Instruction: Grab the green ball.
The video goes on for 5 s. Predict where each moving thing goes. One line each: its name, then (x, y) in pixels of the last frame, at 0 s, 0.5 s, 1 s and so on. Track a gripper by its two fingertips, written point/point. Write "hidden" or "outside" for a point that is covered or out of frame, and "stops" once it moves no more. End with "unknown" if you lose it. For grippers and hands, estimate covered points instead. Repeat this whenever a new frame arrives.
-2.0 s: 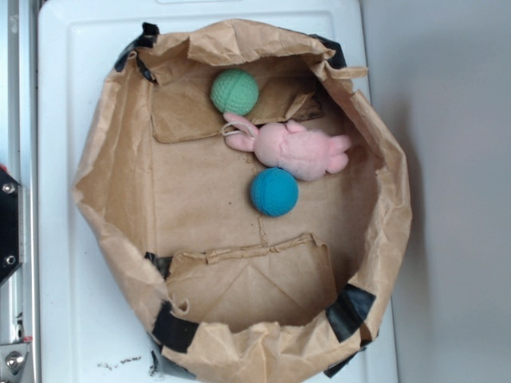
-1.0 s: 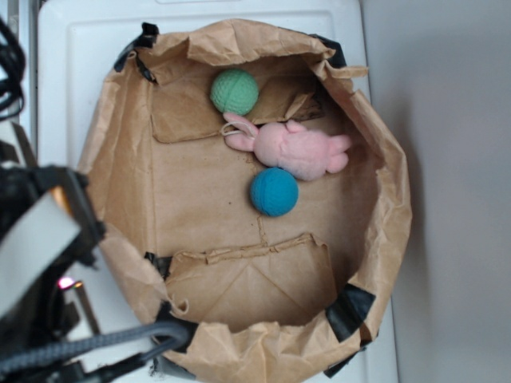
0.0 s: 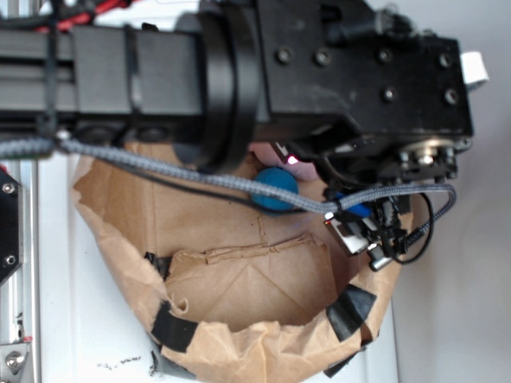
pink plush bunny: (291, 148) (291, 148) (291, 148) (297, 138) (294, 133) stops
blue ball: (274, 191) (274, 191) (274, 191) (283, 186) (288, 180) stops
black robot gripper: (291, 160)/(328, 216) (258, 146)/(295, 195) (222, 132)/(255, 175) (241, 117)/(274, 159) (237, 97)/(275, 136) (220, 77)/(264, 113) (228, 85)/(267, 120) (232, 86)/(271, 121) (229, 89)/(264, 120) (226, 92)/(254, 119) (222, 95)/(245, 117)

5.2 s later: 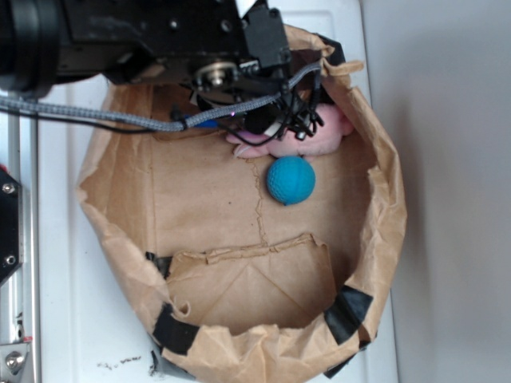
pink plush bunny: (294, 134) (301, 136) (308, 138) (300, 144) (294, 150) (289, 155) (281, 154) (275, 149) stops
blue ball: (291, 180) (294, 187) (287, 188) (273, 190) (272, 197) (273, 203) (271, 202) (270, 197) stops
black robot gripper: (220, 96)/(241, 117) (232, 85)/(264, 113) (246, 80)/(284, 110) (248, 96)/(271, 118) (240, 111)/(256, 128) (232, 124)/(245, 138) (224, 119)/(236, 131) (223, 99)/(243, 117) (227, 86)/(257, 114) (231, 77)/(270, 111) (236, 77)/(274, 111)

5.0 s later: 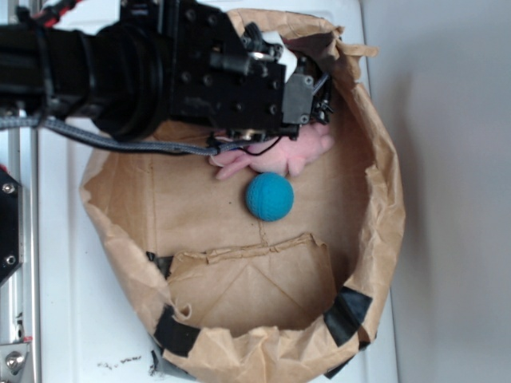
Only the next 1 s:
black robot gripper: (236, 77)/(274, 111) (230, 82)/(264, 113) (223, 97)/(255, 129)

